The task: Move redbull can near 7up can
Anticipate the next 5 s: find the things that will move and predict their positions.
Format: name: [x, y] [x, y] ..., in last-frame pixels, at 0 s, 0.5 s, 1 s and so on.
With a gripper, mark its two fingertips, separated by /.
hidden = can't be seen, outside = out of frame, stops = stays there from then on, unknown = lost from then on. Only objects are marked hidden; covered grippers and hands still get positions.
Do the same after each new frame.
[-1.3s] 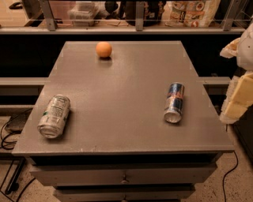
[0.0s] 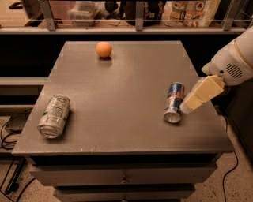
blue and silver Red Bull can: [174, 103] [174, 103] [174, 103] [174, 103] [174, 103] [175, 98] [170, 100] [153, 86] [144, 81] [130, 90] [116, 98]
robot gripper: [183, 109]/[204, 71] [169, 107]/[202, 79] [166, 108]/[200, 84] [160, 110]/[195, 91] [157, 113]/[190, 99] [164, 111]/[179, 97] [166, 110]/[177, 97] [150, 99]/[163, 85] [143, 96]/[157, 81] [129, 104]/[142, 89] [115, 112]/[127, 97]

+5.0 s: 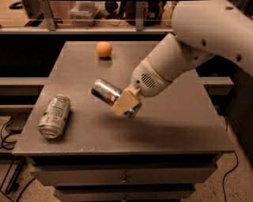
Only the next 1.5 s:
blue and silver Red Bull can: [116, 98] [101, 103] [96, 103] [88, 125]
robot gripper: [115, 112]/[127, 97] [99, 116]/[111, 101] [93, 116]/[104, 101] [84, 117]/[117, 99]

